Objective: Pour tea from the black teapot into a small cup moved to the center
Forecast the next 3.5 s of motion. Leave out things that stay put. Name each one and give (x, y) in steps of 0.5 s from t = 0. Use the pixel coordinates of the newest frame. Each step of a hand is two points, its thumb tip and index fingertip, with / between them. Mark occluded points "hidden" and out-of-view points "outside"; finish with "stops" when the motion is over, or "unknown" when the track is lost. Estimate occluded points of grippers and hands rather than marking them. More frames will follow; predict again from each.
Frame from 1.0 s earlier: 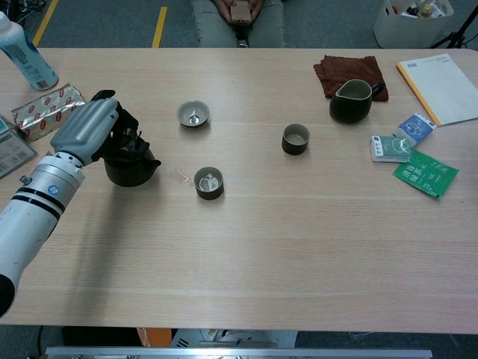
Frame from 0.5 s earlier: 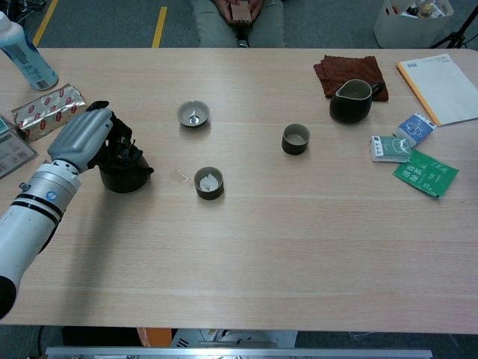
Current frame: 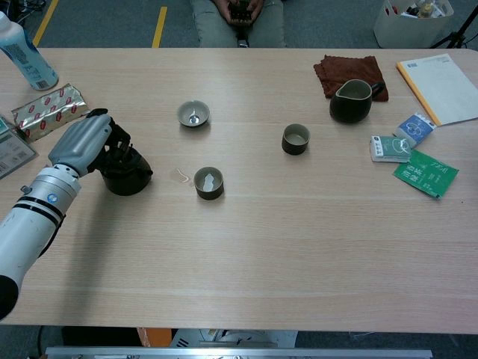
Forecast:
left robot hand: (138, 157)/(123, 156) (134, 156)/(123, 153) (136, 155)/(126, 152) (140, 152)/(135, 140) (130, 146)/(136, 114) (86, 148)/(98, 103) (28, 160)/(36, 108) outside

